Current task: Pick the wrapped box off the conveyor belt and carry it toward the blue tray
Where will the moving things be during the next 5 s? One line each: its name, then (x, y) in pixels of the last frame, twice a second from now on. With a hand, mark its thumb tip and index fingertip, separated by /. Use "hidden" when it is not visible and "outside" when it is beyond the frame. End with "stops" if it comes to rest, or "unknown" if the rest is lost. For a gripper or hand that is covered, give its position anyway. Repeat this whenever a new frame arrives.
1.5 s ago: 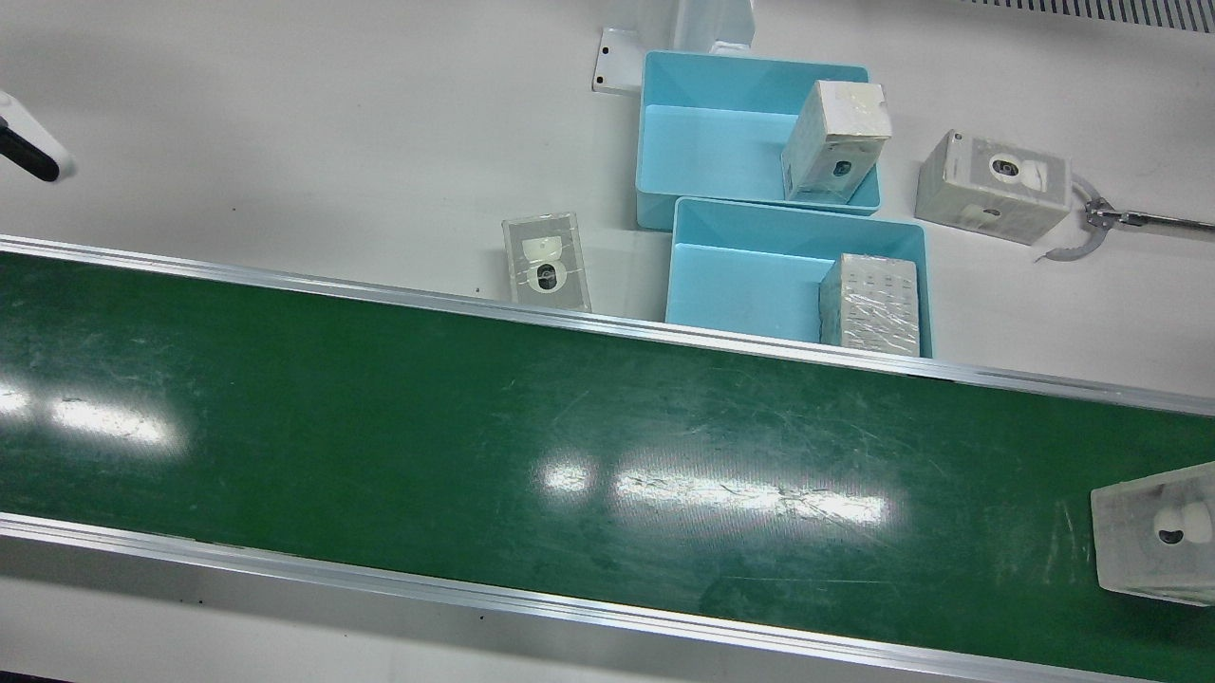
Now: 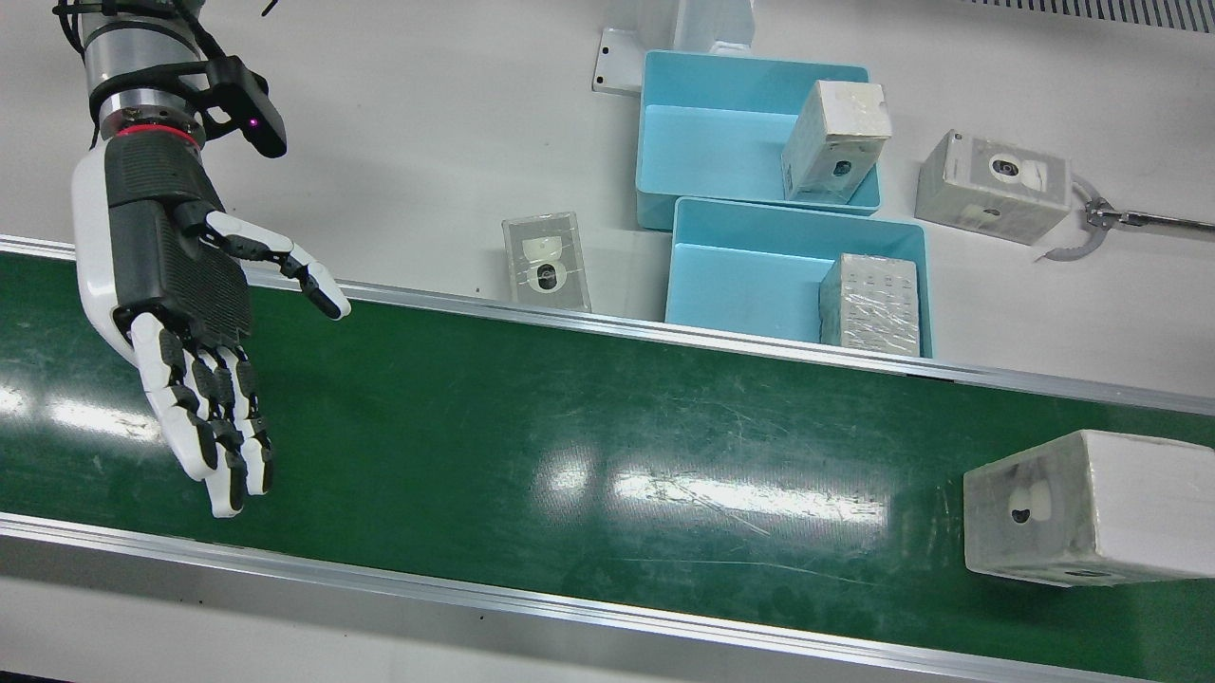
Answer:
plastic-wrapped white box: (1095, 508) (1046, 501) (996, 494) (947, 487) (898, 480) (848, 473) (797, 466) (746, 459) (695, 451) (643, 444) (590, 437)
five-fingered robot hand: (342, 311)/(230, 508) (336, 305)/(219, 508) (329, 300)/(210, 509) (312, 305)/(209, 511) (294, 309)/(207, 514) (279, 313)/(203, 514) (283, 317)/(181, 500) (292, 320)/(168, 494) (315, 325)/(179, 509) (340, 330)/(193, 524) (378, 332)/(257, 524)

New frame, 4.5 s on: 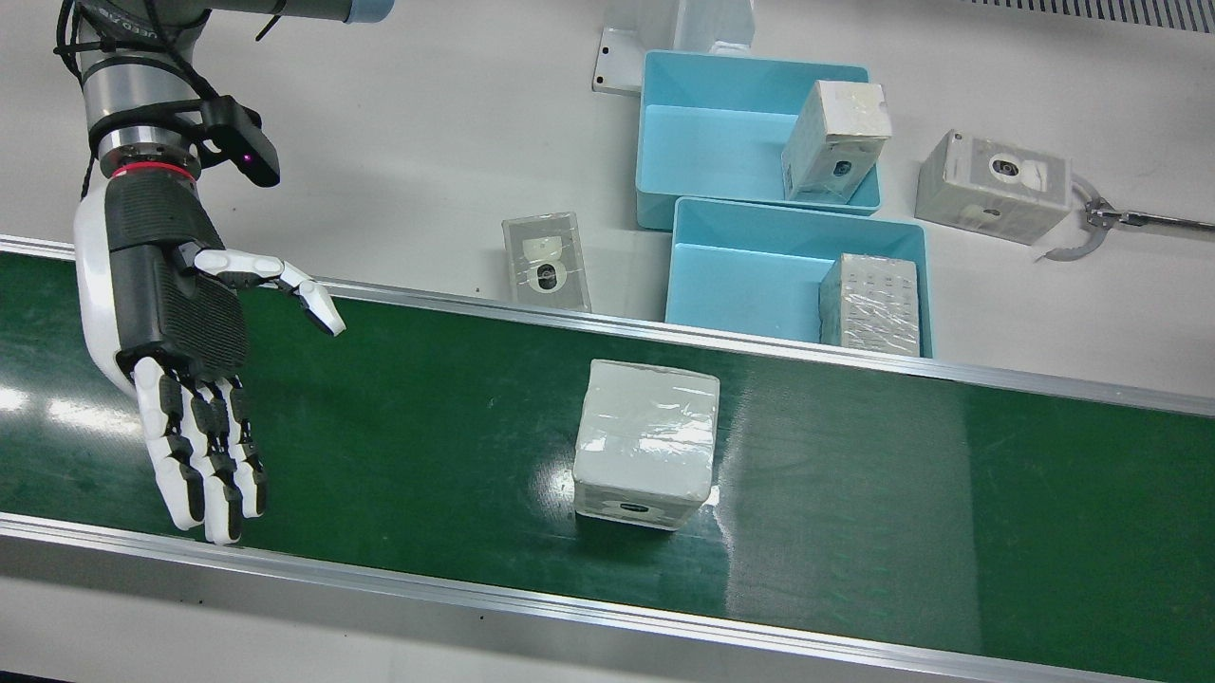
plastic-wrapped white box: (645, 444) (593, 437) (540, 431) (499, 419) (519, 376) (540, 334) (582, 286) (819, 188) (807, 205) (763, 237) (737, 260)
metal reacher claw tool: (1120, 218) (1120, 218) (1120, 218) (1120, 218) (1120, 218) (1120, 218) (1120, 218) (1120, 218) (1120, 217) (1120, 215) (1113, 194)
five-fingered robot hand: (338, 330)/(190, 524) (376, 331)/(254, 524) (414, 333)/(318, 525) (448, 327)/(381, 513) (463, 279)/(436, 432) (477, 231)/(491, 351) (515, 180)/(567, 264) (768, 100)/(824, 120) (787, 91)/(850, 100) (774, 91)/(846, 97) (685, 139)/(727, 183)

